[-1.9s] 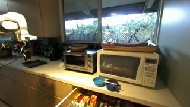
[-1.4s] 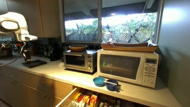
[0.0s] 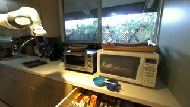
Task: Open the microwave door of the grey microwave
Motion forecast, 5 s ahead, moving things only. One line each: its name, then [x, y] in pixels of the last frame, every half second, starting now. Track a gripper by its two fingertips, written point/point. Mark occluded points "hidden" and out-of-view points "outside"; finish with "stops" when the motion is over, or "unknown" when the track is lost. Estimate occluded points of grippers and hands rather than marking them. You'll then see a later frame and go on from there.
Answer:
gripper: [43, 58]/[48, 54] [46, 57]/[51, 53] [62, 53]/[66, 48] [68, 55]/[72, 49] [69, 54]/[72, 48] [69, 55]/[72, 49] [67, 54]/[69, 48] [67, 54]/[70, 48] [67, 57]/[70, 52] [68, 58]/[71, 52] [69, 58]/[72, 52]

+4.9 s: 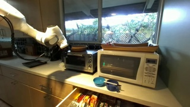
grey oven door with glass window: [75, 62] [75, 62] [75, 62] [75, 62] [74, 62] [74, 62] [74, 63] [73, 64] [71, 67] [70, 68] [70, 70]
gripper: [68, 58]/[72, 52] [71, 60]/[73, 54] [73, 59]/[75, 54] [70, 62]/[73, 56] [65, 64]/[69, 58] [64, 63]/[68, 57] [62, 63]/[66, 57] [60, 66]/[65, 60] [56, 71]/[62, 65] [52, 70]/[58, 65] [49, 67]/[57, 62]

